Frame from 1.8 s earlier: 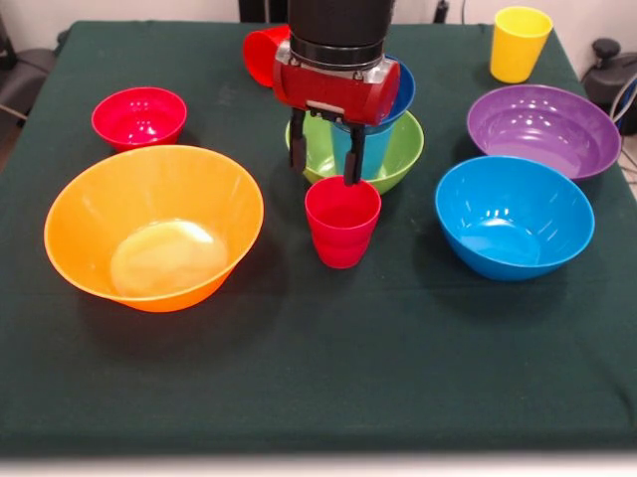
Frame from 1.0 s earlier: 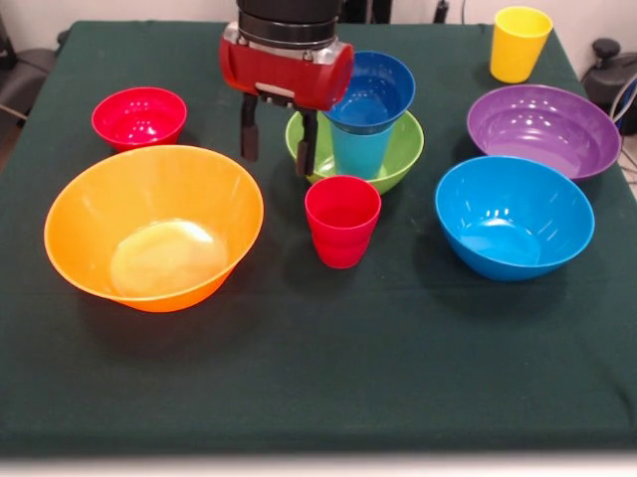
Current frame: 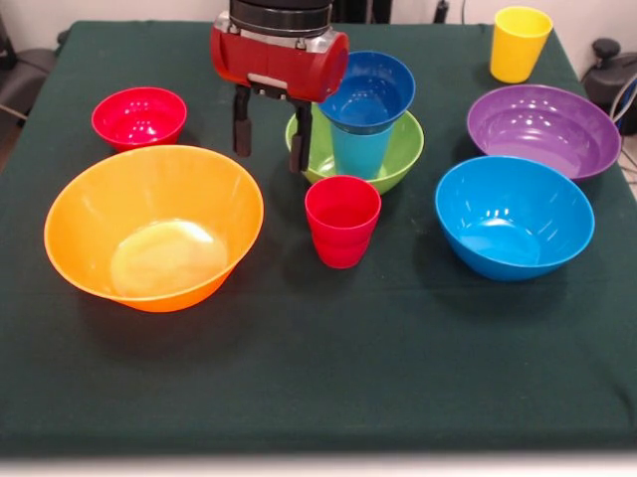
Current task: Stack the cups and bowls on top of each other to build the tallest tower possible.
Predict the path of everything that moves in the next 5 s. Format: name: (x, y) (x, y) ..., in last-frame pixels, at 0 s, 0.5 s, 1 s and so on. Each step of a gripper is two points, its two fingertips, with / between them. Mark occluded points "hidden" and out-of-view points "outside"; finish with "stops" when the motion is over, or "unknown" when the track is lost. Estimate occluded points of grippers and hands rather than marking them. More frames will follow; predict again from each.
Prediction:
pinkish-red ribbed cup: (342, 220) (342, 220) (342, 220) (342, 220) (342, 220) (342, 220) (342, 220) (342, 220) (336, 220) (323, 223) (311, 225)
robot gripper: (243, 156)/(298, 172) (248, 158)/(303, 173) (279, 165)/(335, 179) (304, 176)/(360, 188) (314, 187)/(368, 199) (314, 197)/(366, 209) (310, 204)/(363, 216) (307, 208)/(360, 220) (297, 222)/(351, 235) (285, 240)/(338, 253) (278, 246)/(330, 260)

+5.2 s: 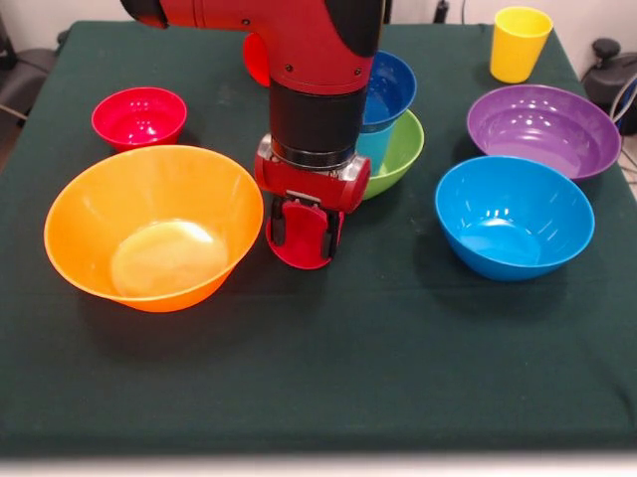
pinkish-red ribbed cup: (307, 225) (302, 220) (302, 219) (302, 219) (313, 226) (325, 230) (324, 231) (318, 232) (313, 232) (308, 233) (302, 234)
robot gripper: (278, 245)/(328, 258) (275, 243)/(326, 257) (275, 242)/(326, 256) (281, 238)/(331, 252) (310, 245)/(361, 257) (335, 251)/(387, 263) (340, 256)/(393, 267) (355, 259)/(383, 265) (364, 263)/(380, 266) (353, 264)/(383, 270) (340, 259)/(395, 271)

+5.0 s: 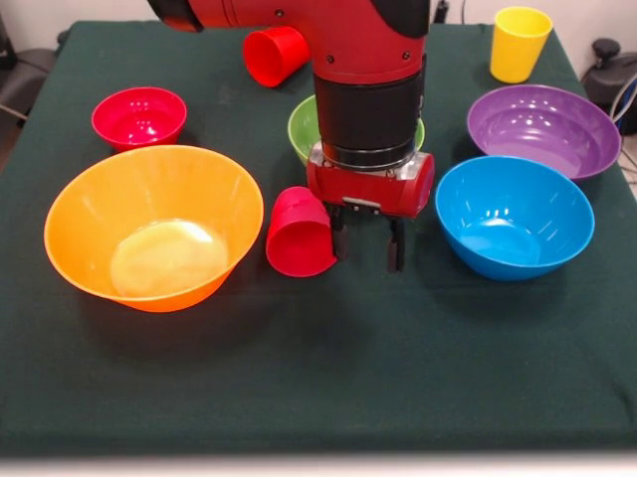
robot gripper: (340, 259)/(395, 271) (362, 240)/(425, 254) (409, 212)/(482, 224) (384, 207)/(455, 221) (348, 221)/(414, 236) (337, 237)/(400, 252) (343, 242)/(405, 256) (346, 245)/(409, 257) (354, 246)/(417, 259) (368, 244)/(432, 257) (402, 233)/(471, 243)

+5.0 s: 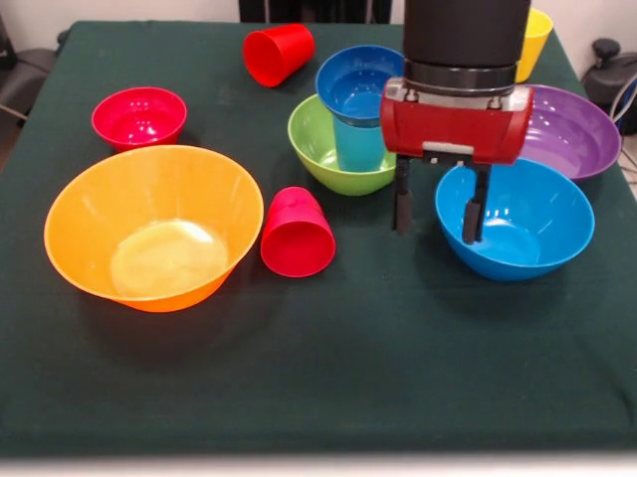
robot gripper: (402, 233)/(471, 243) (421, 226)/(492, 234) (415, 233)/(480, 242) (398, 246)/(456, 257) (391, 252)/(447, 262) (389, 254)/(445, 264) (391, 254)/(446, 264) (406, 250)/(462, 260) (445, 241)/(503, 246) (452, 237)/(513, 242) (448, 236)/(507, 242)

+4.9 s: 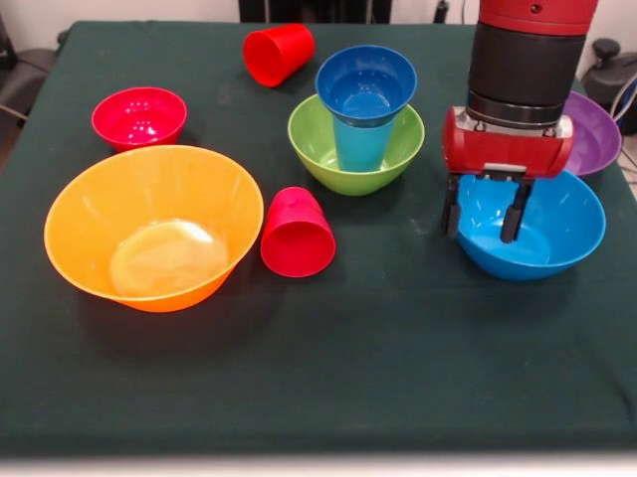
robot gripper: (449, 236)/(509, 242) (444, 236)/(503, 241) (433, 226)/(490, 232) (421, 215)/(476, 222) (416, 220)/(472, 224) (426, 222)/(483, 226) (437, 223)/(494, 227) (444, 225)/(501, 228) stops

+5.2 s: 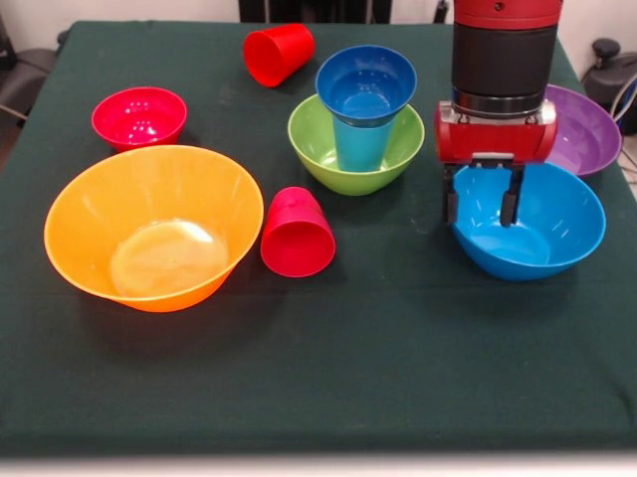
large bright blue bowl: (526, 219) (525, 219) (524, 219) (520, 220) (506, 222) (499, 223) stops
robot gripper: (451, 223)/(508, 227) (465, 226)/(523, 227) (464, 230)/(519, 231) (464, 238)/(516, 239) (457, 248)/(508, 248) (448, 245)/(499, 245) (445, 235)/(498, 235) (448, 222)/(506, 222) (451, 210)/(514, 210) (450, 208)/(512, 208) (439, 211)/(502, 211)

